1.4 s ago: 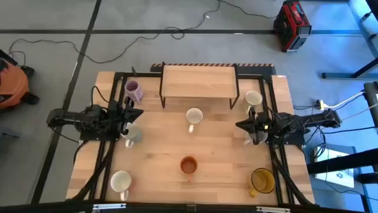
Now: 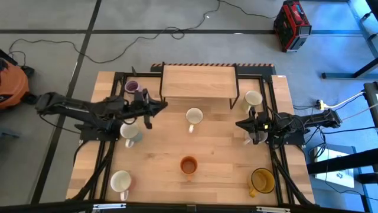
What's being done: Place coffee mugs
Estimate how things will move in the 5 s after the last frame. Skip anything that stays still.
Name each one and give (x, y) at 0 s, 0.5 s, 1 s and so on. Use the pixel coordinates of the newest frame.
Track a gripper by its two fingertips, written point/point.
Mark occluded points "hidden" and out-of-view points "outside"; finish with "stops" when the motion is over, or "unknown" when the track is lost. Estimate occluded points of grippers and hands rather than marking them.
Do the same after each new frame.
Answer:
yellow mug with white interior: (194, 118) (194, 118) (194, 118) (194, 118) (194, 118) (194, 118) (194, 119) (196, 114) (194, 105) (186, 81) (179, 66)
robot's left gripper: (169, 104)/(169, 105) (179, 112)/(180, 117) (184, 126)/(185, 131) (189, 132)/(190, 137) (190, 129)/(192, 135) (196, 130)/(197, 135) (198, 134)/(198, 134) (201, 135)/(201, 136) (200, 120)/(200, 121) (193, 90)/(193, 91) (186, 78)/(186, 79)

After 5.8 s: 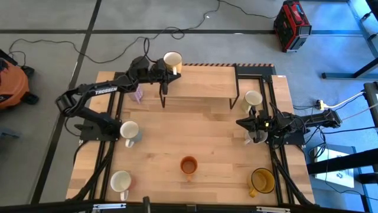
robot's left gripper: (181, 75)/(181, 76) (179, 73)/(179, 74) (178, 72)/(178, 73) (179, 74)/(179, 75) (178, 74)/(179, 77) (175, 74)/(176, 77) (169, 73)/(170, 77) (171, 84)/(171, 88) (179, 107)/(179, 111) (190, 126)/(190, 131) (196, 151)/(196, 157)
robot's right gripper: (236, 123)/(236, 122) (236, 123)/(236, 122) (236, 123)/(236, 122) (236, 123)/(236, 122) (236, 123)/(236, 123) (236, 124)/(236, 123) (236, 124)/(236, 124) (236, 124)/(236, 124) (237, 124)/(236, 124) (237, 125)/(237, 125) (237, 130)/(237, 130)

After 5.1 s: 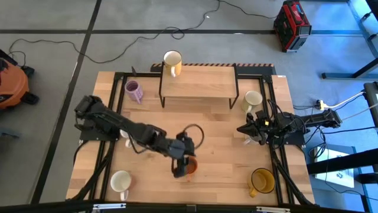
orange mug: (189, 166) (189, 166) (189, 166) (189, 166) (190, 165) (191, 162) (192, 154) (193, 150) (194, 144) (196, 147) (199, 147)
robot's left gripper: (195, 158)/(195, 163) (188, 177)/(189, 183) (183, 176)/(185, 183) (181, 176)/(183, 183) (187, 179)/(188, 186) (192, 172)/(194, 178) (195, 163)/(197, 169) (196, 160)/(199, 166) (198, 154)/(201, 158) (200, 155)/(200, 156) (202, 162)/(203, 163)

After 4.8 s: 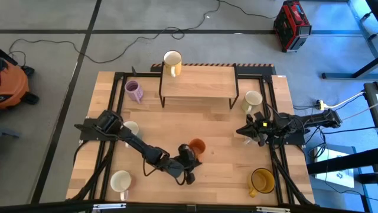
orange mug: (197, 149) (202, 140) (203, 113) (207, 117) (211, 130) (211, 131) (207, 130) stops
robot's left gripper: (202, 162)/(202, 163) (204, 154)/(204, 155) (205, 127)/(205, 127) (207, 132)/(207, 133) (212, 143)/(212, 143) (211, 144)/(211, 144) (209, 143)/(209, 145) (200, 143)/(200, 147) (179, 139)/(179, 144) (170, 141)/(169, 147) (169, 142)/(168, 147)
robot's right gripper: (237, 132)/(237, 132) (237, 132)/(237, 132) (241, 122)/(241, 122) (233, 124)/(233, 124) (228, 132)/(228, 131) (228, 133)/(228, 133) (228, 133)/(228, 133) (229, 136)/(229, 136) (219, 139)/(219, 139) (211, 150)/(212, 149) (207, 149)/(214, 144)

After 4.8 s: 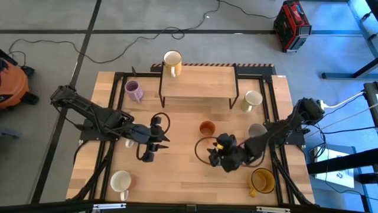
orange mug: (207, 130) (207, 130) (207, 129) (207, 122) (205, 107) (203, 91) (200, 75) (196, 66) (193, 64) (190, 64) (188, 64)
robot's left gripper: (169, 142)/(168, 147) (169, 140)/(168, 146) (168, 140)/(167, 145) (168, 140)/(167, 145) (167, 140)/(166, 145) (161, 129)/(161, 134) (161, 125)/(161, 131) (161, 122)/(162, 128) stops
robot's right gripper: (208, 149)/(213, 145) (206, 145)/(212, 140) (206, 141)/(211, 138) (208, 138)/(208, 138) (205, 138)/(205, 138) (203, 115)/(204, 114) (202, 82)/(203, 81) (196, 76)/(197, 75) (195, 72)/(196, 72) (191, 72)/(192, 72) (189, 73)/(190, 73)

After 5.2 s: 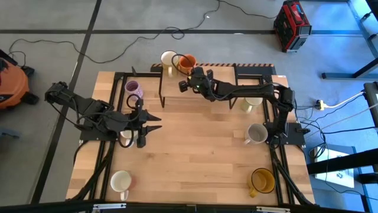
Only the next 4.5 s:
robot's left gripper: (162, 120)/(162, 126) (162, 120)/(162, 126) (162, 120)/(162, 126) (162, 121)/(162, 127) (169, 133)/(169, 139) (173, 137)/(173, 143) stops
robot's right gripper: (189, 73)/(191, 72) (187, 75)/(191, 73) (189, 76)/(194, 74) (191, 97)/(196, 93) (212, 127)/(217, 121) (239, 140)/(246, 138) (242, 146)/(248, 146) (242, 142)/(248, 142) (239, 139)/(244, 139) (240, 140)/(242, 140)

